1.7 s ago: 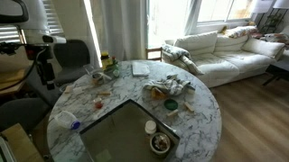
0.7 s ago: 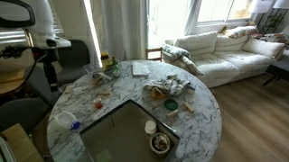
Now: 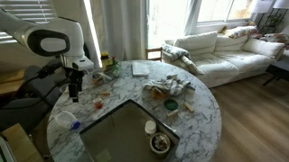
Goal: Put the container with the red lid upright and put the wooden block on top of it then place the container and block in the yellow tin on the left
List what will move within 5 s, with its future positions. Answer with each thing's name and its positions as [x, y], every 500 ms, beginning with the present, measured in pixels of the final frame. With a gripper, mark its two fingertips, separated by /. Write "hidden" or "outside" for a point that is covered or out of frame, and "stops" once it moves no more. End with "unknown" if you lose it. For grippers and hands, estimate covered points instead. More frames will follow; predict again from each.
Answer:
gripper: [77, 102]/[80, 92] [78, 101]/[81, 91] [87, 105]/[92, 93] [93, 106]/[100, 94] [95, 108]/[103, 97] [97, 110]/[103, 102] [96, 108]/[100, 103] [99, 108]/[104, 103] [102, 108]/[107, 104] [101, 107]/[106, 104] [98, 107]/[106, 102]

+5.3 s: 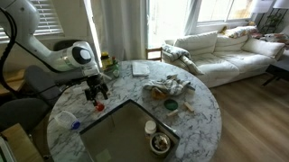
small container with red lid: [99, 107] [99, 107] [99, 107] [99, 107] hidden hidden hidden [98, 101] [102, 100] [105, 102] [104, 103]
gripper: [97, 105]/[107, 99] [99, 104]/[108, 96] [94, 108]/[104, 97] [95, 111]/[105, 99] [91, 117]/[102, 105] [92, 115]/[102, 104] [95, 110]/[101, 105] [95, 104]/[101, 100] [99, 103]/[105, 98] [104, 105]/[109, 101] [102, 106]/[107, 102]

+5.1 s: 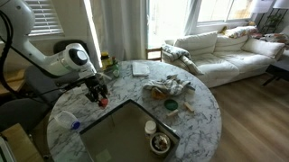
gripper: [102, 105]/[107, 101] [100, 106]/[107, 102] [98, 105]/[108, 97] [100, 96]/[107, 88] [94, 92]/[99, 83] [99, 96]/[104, 87] [100, 96]/[104, 87] [103, 94]/[106, 85] [105, 97]/[108, 89] [106, 97]/[107, 93] [107, 96]/[108, 93]

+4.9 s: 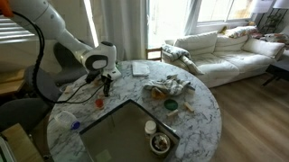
wooden block: [105, 94] [102, 88] [95, 94] [93, 100] [96, 101] stops
gripper: [107, 97]/[108, 94] [105, 90]/[105, 87] [96, 96]/[97, 93] [94, 102]/[95, 99] [98, 102]/[99, 99] [99, 103]/[100, 100] [100, 102]/[101, 99] [100, 104]/[101, 97] [98, 105]/[100, 95] [98, 107]/[100, 97] [98, 107]/[100, 101]

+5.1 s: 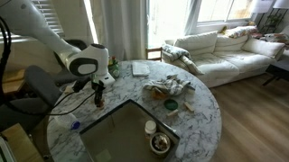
small container with red lid: [100, 105] [99, 102] [96, 86] [95, 77] [95, 69] [95, 67] [94, 66] [93, 68] [92, 70] stops
wooden block: [98, 102] [97, 99] [94, 83] [93, 74] [93, 66] [94, 64] [93, 63] [91, 65] [91, 67] stops
gripper: [99, 107]/[100, 101] [98, 105]/[99, 100] [94, 88]/[94, 84] [94, 72]/[91, 69] [95, 68]/[91, 66] [95, 66]/[91, 63] [95, 65]/[91, 63] [94, 69]/[89, 66] [95, 71]/[90, 69] [97, 72]/[92, 71] [98, 73]/[93, 73]

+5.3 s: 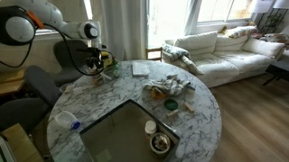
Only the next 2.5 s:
small container with red lid: [94, 72] [94, 72] [95, 73] [96, 76] stops
wooden block: [93, 69] [93, 69] [94, 70] [95, 73] stops
gripper: [98, 74]/[93, 73] [99, 74]/[93, 73] [99, 74]/[94, 73] [101, 72]/[92, 71] [103, 70]/[93, 69] [102, 56]/[91, 55]

